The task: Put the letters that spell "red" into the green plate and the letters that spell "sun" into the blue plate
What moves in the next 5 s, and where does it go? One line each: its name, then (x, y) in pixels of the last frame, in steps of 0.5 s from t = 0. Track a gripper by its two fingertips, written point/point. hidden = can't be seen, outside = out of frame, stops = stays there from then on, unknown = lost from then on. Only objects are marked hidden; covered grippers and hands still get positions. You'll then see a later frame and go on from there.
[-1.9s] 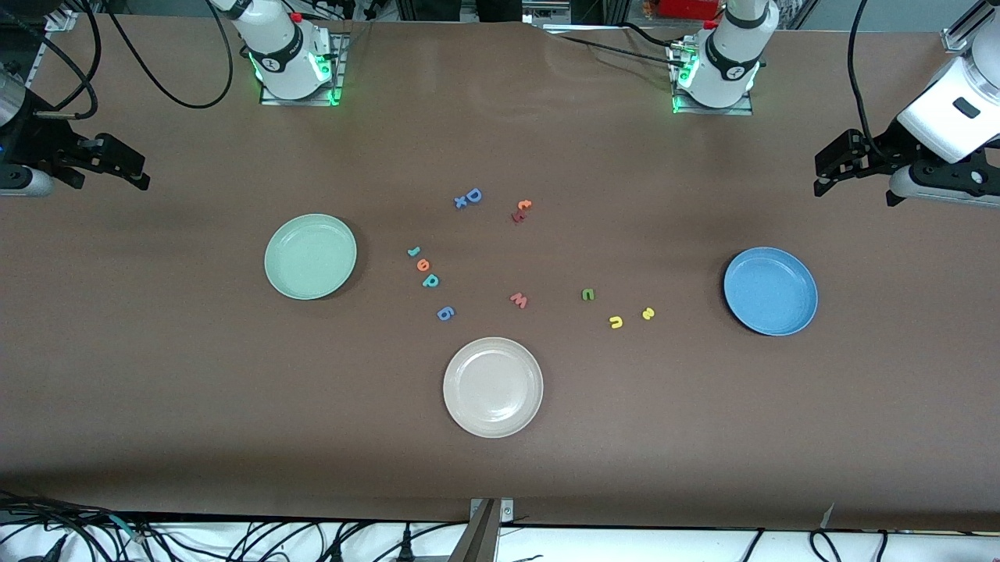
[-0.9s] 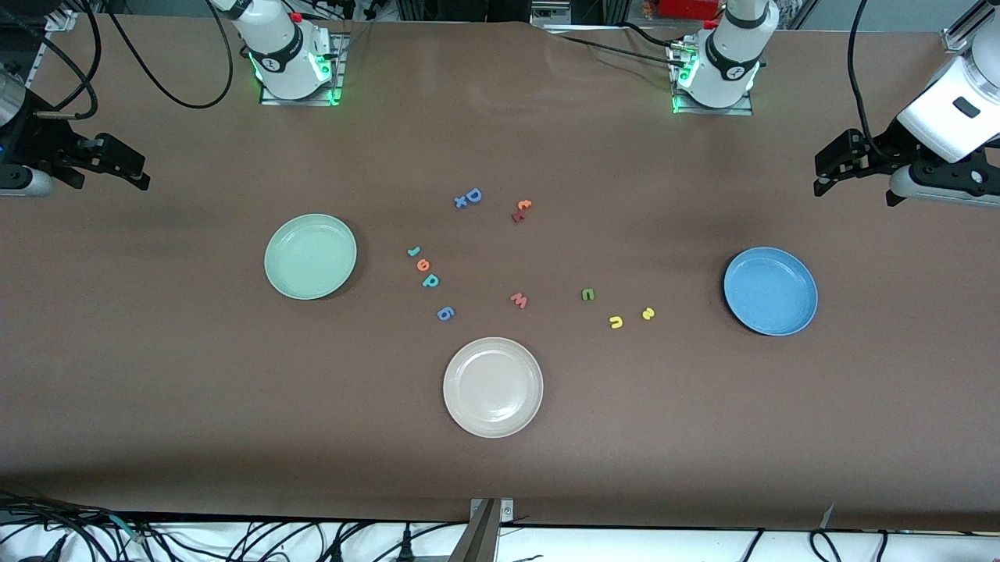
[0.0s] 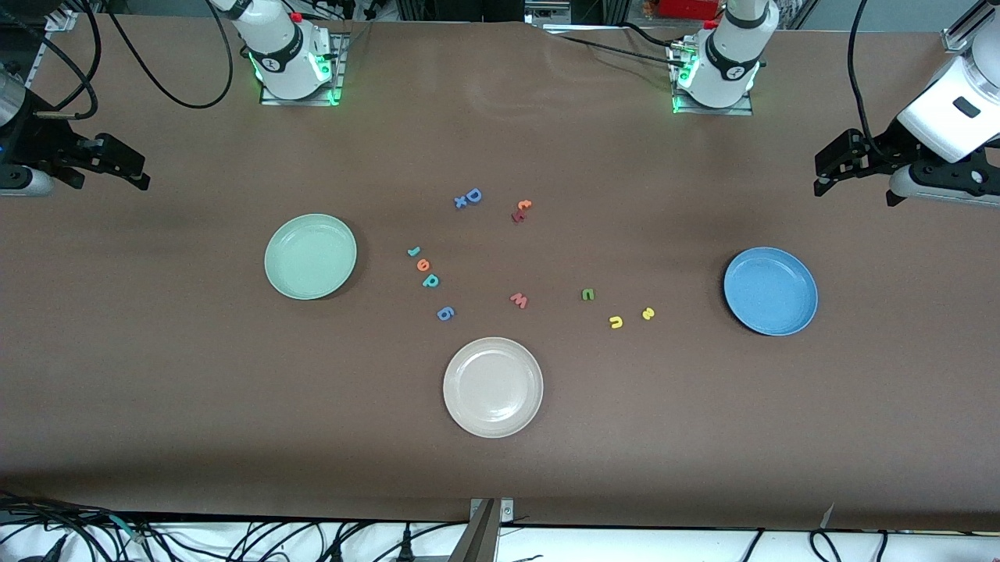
robot's left gripper: (818, 190)/(884, 199) (818, 190)/(884, 199) (821, 189)/(888, 199) (779, 190)/(839, 196) (720, 223)/(775, 227) (660, 246)/(709, 248) (646, 266)/(691, 269) (642, 280)/(685, 283) (643, 302)/(681, 297) (638, 307)/(671, 301) (634, 307)/(666, 301)
robot's right gripper: (85, 183)/(144, 185) (103, 182)/(162, 182) (201, 188)/(257, 183) (299, 209)/(352, 210) (357, 237)/(404, 237) (384, 265)/(427, 265) (403, 269)/(441, 267) (406, 266)/(434, 266) (410, 267)/(433, 267) stops

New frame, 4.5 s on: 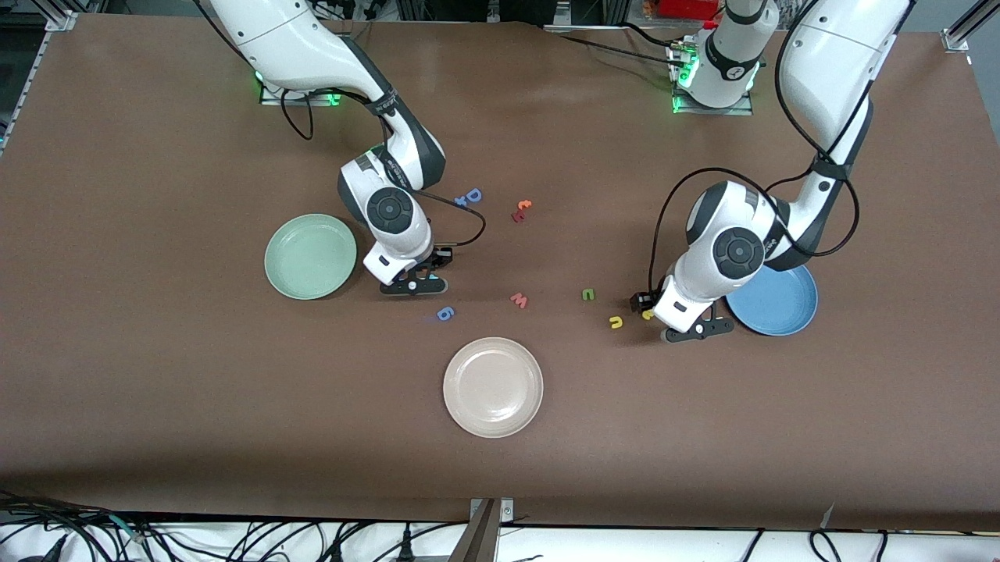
robot's left gripper: (638, 307)/(671, 301) (633, 307)/(666, 301) (633, 309)/(665, 304) (631, 311)/(661, 306) (634, 311)/(657, 307) (639, 311)/(651, 310) (639, 312)/(651, 310) (651, 314)/(663, 313) (703, 320)/(716, 322) (731, 306)/(744, 311) (752, 295)/(764, 300)
robot's right gripper: (417, 268)/(430, 268) (417, 269)/(429, 268) (371, 274)/(384, 274) (325, 275)/(338, 275) (313, 267)/(325, 267) (296, 267)/(333, 267) (344, 252)/(386, 250) (378, 245)/(414, 248) (395, 247)/(426, 251) (406, 250)/(418, 251) (410, 251)/(414, 252)

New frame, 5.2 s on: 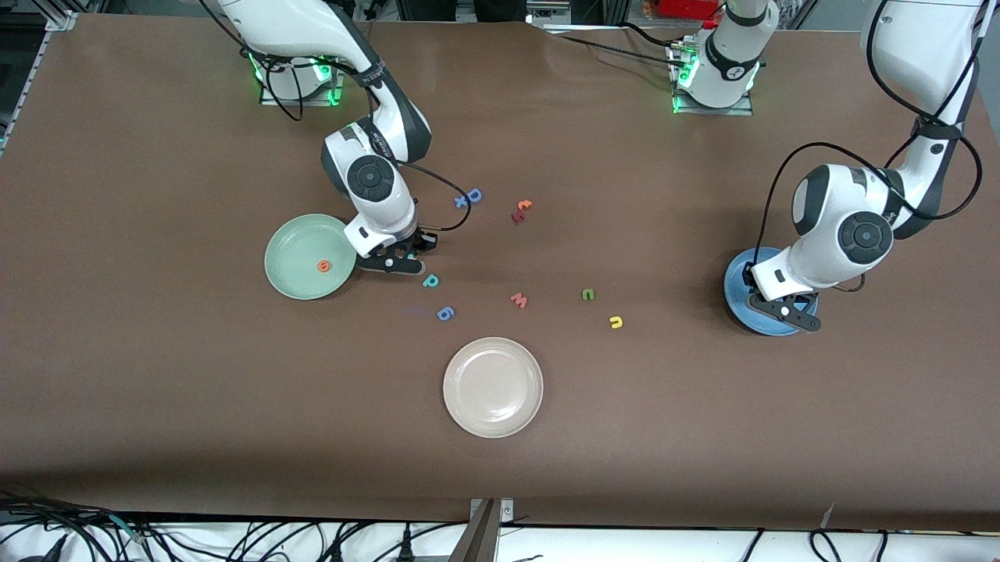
robot's left gripper: (752, 289)/(764, 294) (742, 287)/(766, 297) (733, 291)/(760, 299) (661, 298)/(689, 295) (629, 312)/(651, 304) (608, 323)/(629, 315) (605, 327)/(627, 319) (602, 325)/(624, 318) (608, 325)/(623, 321) (612, 326)/(623, 323) (624, 333)/(636, 331)
robot's right gripper: (409, 252)/(413, 252) (365, 255)/(370, 256) (307, 255)/(312, 256) (301, 250)/(311, 251) (291, 248)/(329, 252) (352, 247)/(393, 247) (402, 252)/(434, 267) (402, 274)/(431, 292) (411, 276)/(437, 293) (422, 276)/(438, 286) (427, 278)/(436, 284)

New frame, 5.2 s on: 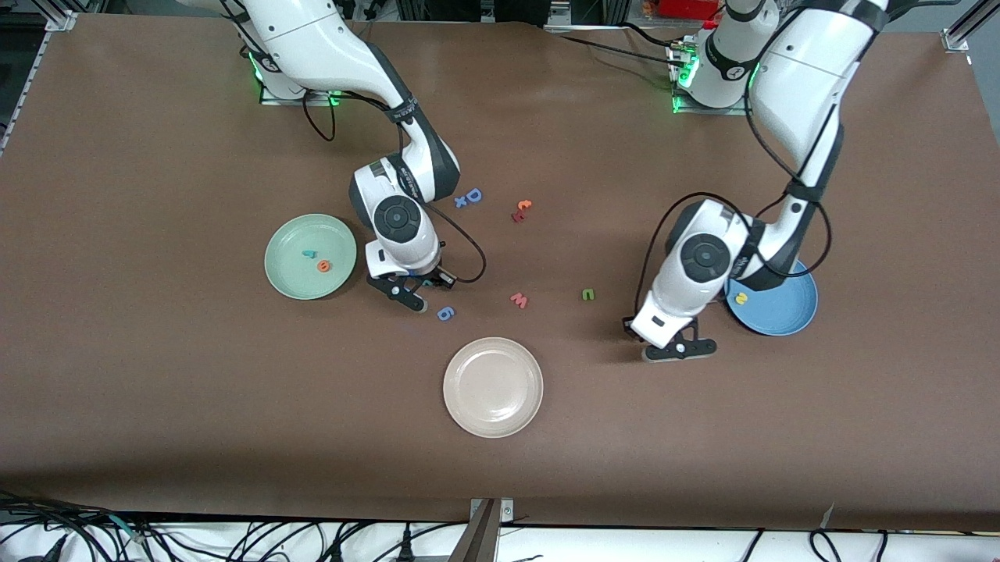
teal letter d: (430, 281) hidden hidden hidden hidden hidden (312, 239) stops
robot's left gripper: (640, 336)/(652, 335) (701, 341)/(713, 343) (736, 326)/(748, 331) (742, 304)/(753, 311) (741, 295)/(764, 309) (703, 288)/(741, 301) (619, 273)/(657, 273) (590, 276)/(626, 268) (580, 289)/(613, 279) (573, 286)/(606, 280) (573, 286)/(603, 281)
robot's right gripper: (425, 276)/(435, 282) (381, 272)/(393, 276) (316, 256)/(328, 259) (302, 238)/(314, 240) (295, 232)/(319, 237) (287, 237)/(331, 243) (262, 232)/(314, 238) (187, 234)/(240, 243) (118, 209)/(175, 214) (113, 191)/(177, 193) (95, 192)/(155, 197)

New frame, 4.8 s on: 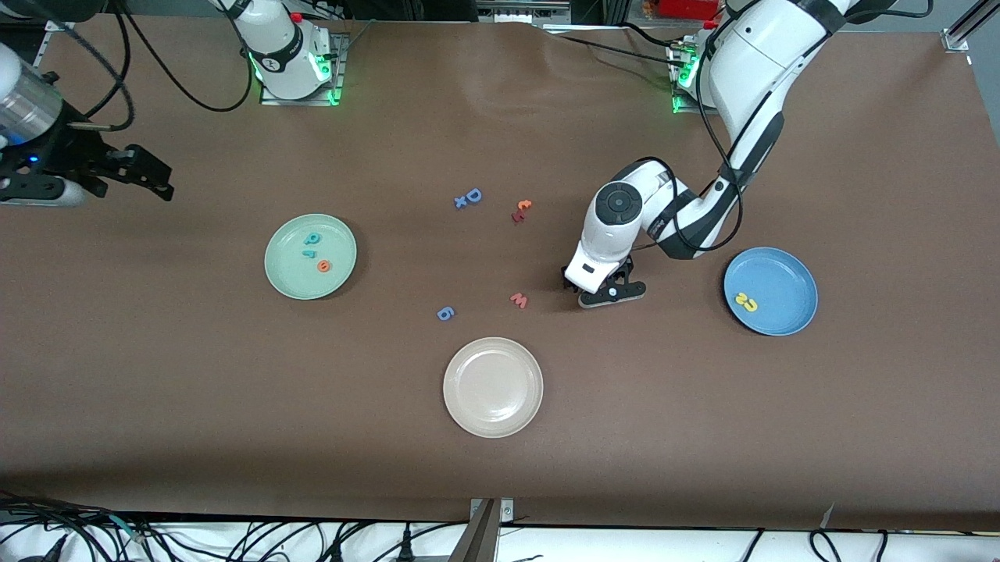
robot's left gripper: (574, 287)/(606, 281) (574, 286)/(598, 282) (577, 285)/(591, 283) (580, 285)/(588, 284) (571, 291)/(601, 285) (580, 294)/(606, 290) (578, 299)/(604, 295) (577, 298)/(603, 294) (578, 298)/(599, 294) (580, 297)/(591, 295) (597, 307)/(609, 306)
robot's right gripper: (107, 192)/(168, 196) (94, 190)/(154, 195) (93, 188)/(152, 193) (81, 188)/(140, 194) stops

